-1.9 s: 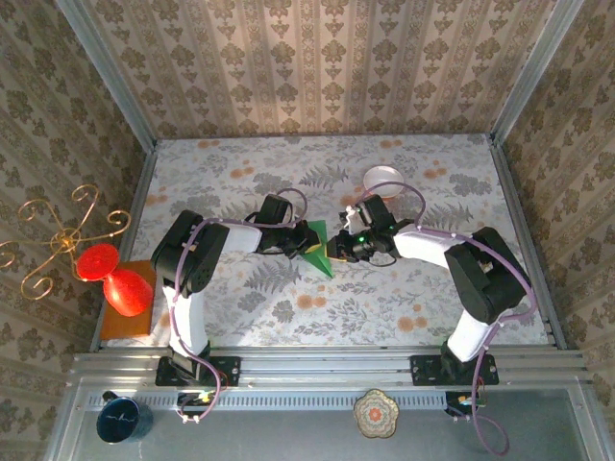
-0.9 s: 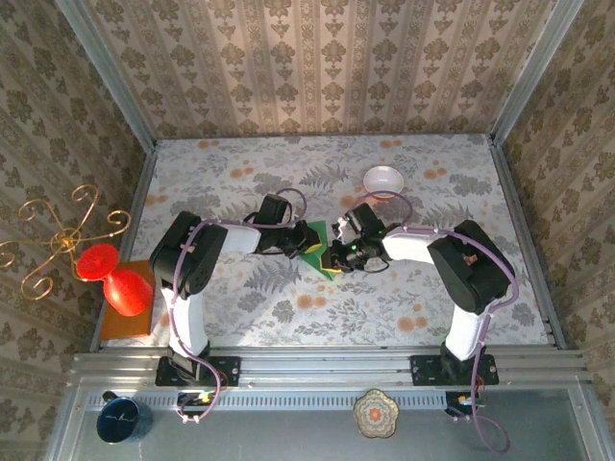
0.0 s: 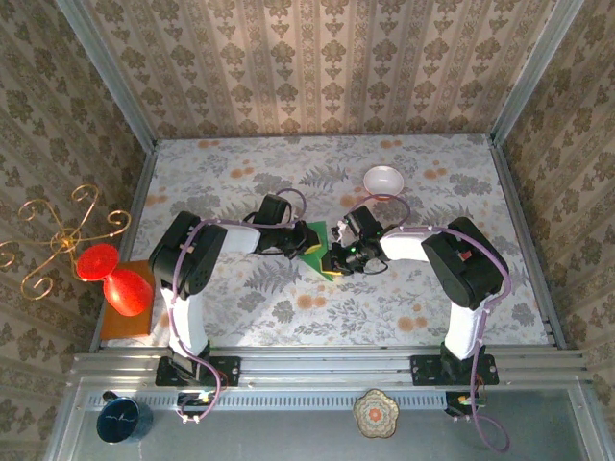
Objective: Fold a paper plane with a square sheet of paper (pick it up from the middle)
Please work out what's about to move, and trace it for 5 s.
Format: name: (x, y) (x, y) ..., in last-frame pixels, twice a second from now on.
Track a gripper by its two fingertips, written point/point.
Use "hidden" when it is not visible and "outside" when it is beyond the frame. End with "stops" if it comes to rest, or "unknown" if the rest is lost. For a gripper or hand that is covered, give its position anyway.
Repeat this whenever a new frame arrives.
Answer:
robot's left gripper: (319, 245)/(321, 244) (314, 238)/(315, 237) (317, 245)/(319, 244) (317, 245)/(318, 244) (318, 245)/(319, 244) (320, 242)/(321, 240) (313, 244)/(316, 242) (311, 255)/(318, 251) (307, 254)/(321, 249) stops
robot's right gripper: (322, 269)/(327, 270) (323, 270)/(327, 271) (325, 268)/(331, 269) (331, 264)/(338, 267) (330, 270)/(335, 271) (332, 275)/(334, 275) (333, 275)/(335, 275) (334, 275)/(335, 275) (335, 274)/(336, 274) (338, 268)/(343, 270) (330, 271)/(333, 272)

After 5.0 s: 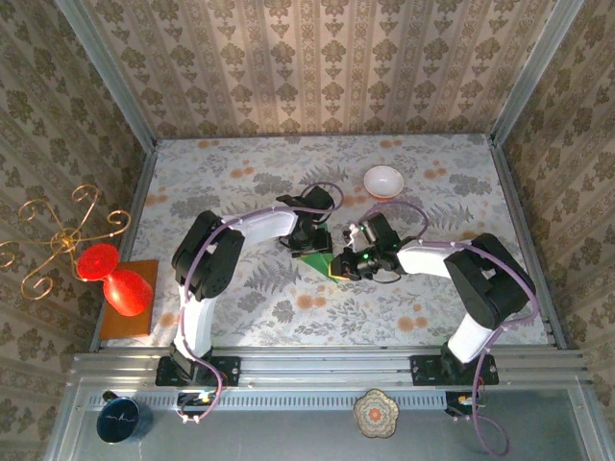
robot's left gripper: (304, 256)/(323, 254) (304, 257)/(324, 255) (304, 257)/(324, 255) (304, 257)/(323, 254) (305, 256)/(323, 254) (298, 237)/(316, 234) (321, 243)/(326, 241) (323, 245)/(326, 244) (320, 247)/(322, 246) stops

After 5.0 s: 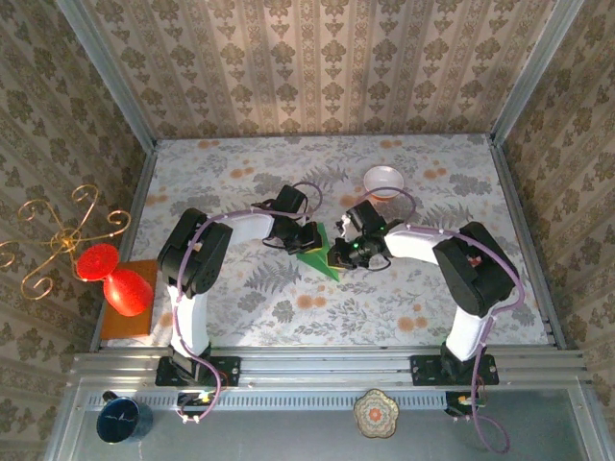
robot's left gripper: (318, 248)/(320, 247) (319, 248)/(321, 248) (317, 249)/(319, 248) (300, 235)/(303, 233) (298, 216)/(301, 215) (318, 244)/(320, 244) (315, 244)/(316, 244) (314, 244)/(315, 244) (313, 244)/(315, 244) (313, 245)/(314, 245) (307, 236)/(315, 233)
robot's right gripper: (329, 263)/(332, 263) (327, 263)/(329, 263) (330, 265)/(331, 265) (329, 266)/(331, 266) (329, 265)/(331, 265) (329, 265)/(330, 265) (329, 265)/(330, 265) (324, 255)/(325, 255) (325, 261)/(327, 261) (343, 280)/(345, 280) (338, 256)/(347, 259)

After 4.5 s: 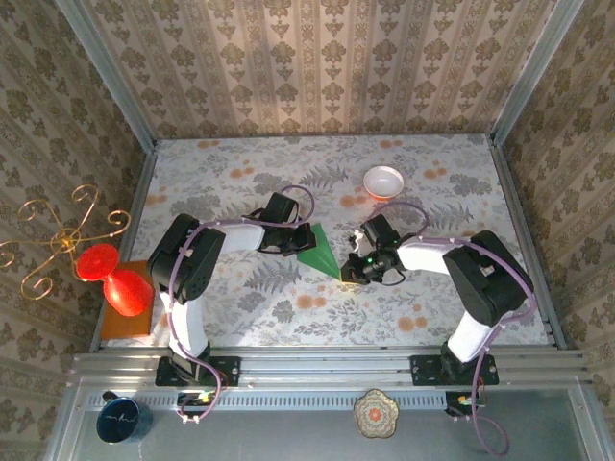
green folded paper: (314, 251) (314, 251) (314, 251) (311, 244) (308, 232) (311, 220) (313, 208) (312, 200) (308, 199) (283, 211) (290, 226)
robot's left gripper: (313, 245)/(314, 245) (308, 237)/(315, 234) (286, 244)/(298, 234) (288, 241)/(300, 231) (291, 225)/(305, 213) (308, 214)/(319, 206) (315, 205)/(320, 201) (316, 202)/(319, 200) (310, 208)/(312, 208) (295, 214)/(297, 215) (295, 231)/(297, 232)
robot's right gripper: (343, 279)/(344, 280) (338, 257)/(347, 259) (320, 236)/(328, 238) (317, 239)/(320, 239) (317, 214)/(317, 214) (321, 192)/(321, 192) (325, 187)/(325, 188) (327, 188)/(327, 190) (349, 187)/(355, 195) (374, 201)/(387, 209) (395, 207)/(409, 216)

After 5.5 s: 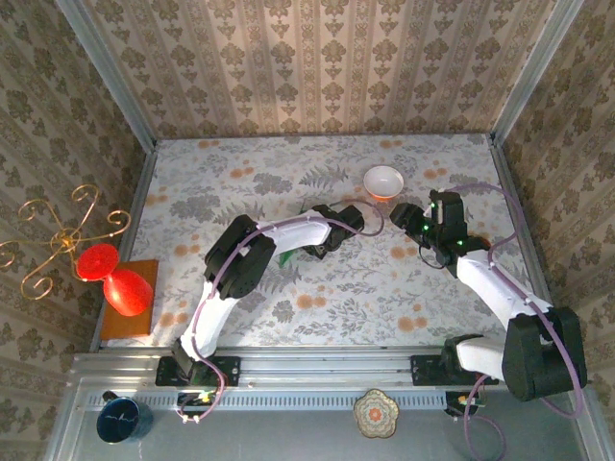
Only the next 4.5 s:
green folded paper: (295, 233) (302, 237) (307, 237) stops
robot's left gripper: (298, 237)/(303, 241) (322, 241)/(336, 246) (294, 242)/(310, 240) (295, 238)/(310, 236) (301, 245)/(316, 242) (296, 251)/(310, 247) (296, 250)/(306, 244) stops
robot's right gripper: (397, 211)/(410, 221) (396, 211)/(410, 222) (379, 220)/(394, 231) (365, 226)/(380, 236) (361, 227)/(376, 237) (357, 228)/(372, 238) (331, 247)/(341, 254) (324, 246)/(331, 251) (321, 243)/(327, 248) (321, 241)/(325, 244)

